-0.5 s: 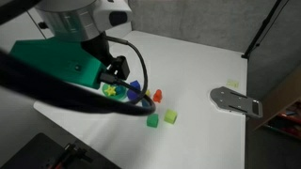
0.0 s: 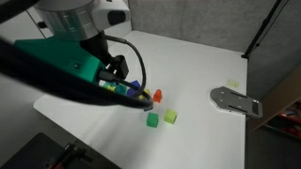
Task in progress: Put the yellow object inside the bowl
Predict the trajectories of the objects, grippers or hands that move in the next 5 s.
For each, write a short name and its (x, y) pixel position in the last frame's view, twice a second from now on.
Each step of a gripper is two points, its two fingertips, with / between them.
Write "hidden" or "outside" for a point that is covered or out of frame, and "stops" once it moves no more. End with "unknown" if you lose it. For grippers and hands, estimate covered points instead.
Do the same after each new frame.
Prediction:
gripper: (118, 84)/(90, 76) (111, 73)/(85, 69) (108, 64)/(86, 64) (120, 66)/(102, 68) (133, 71)/(117, 71) (139, 76)/(124, 75) (141, 81)/(128, 79) (141, 82)/(127, 79) (142, 87)/(131, 82) (141, 90)/(130, 83) (144, 91)/(134, 84)

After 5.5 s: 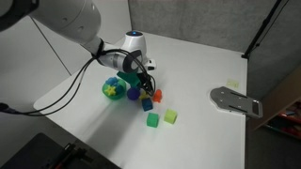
yellow toy duck: (145, 95) (145, 95) (144, 94) (143, 89) (138, 80) (125, 80) (115, 85) (115, 89) (115, 92) stops
gripper: (147, 94)/(137, 87) (150, 95)/(140, 89) (148, 95)/(143, 92) (147, 88)/(143, 85) (142, 78)/(138, 76) (128, 77)/(125, 75) (118, 82)/(114, 80) (118, 85)/(112, 83) (123, 83)/(111, 79) (130, 81)/(117, 76) (131, 80)/(117, 74)

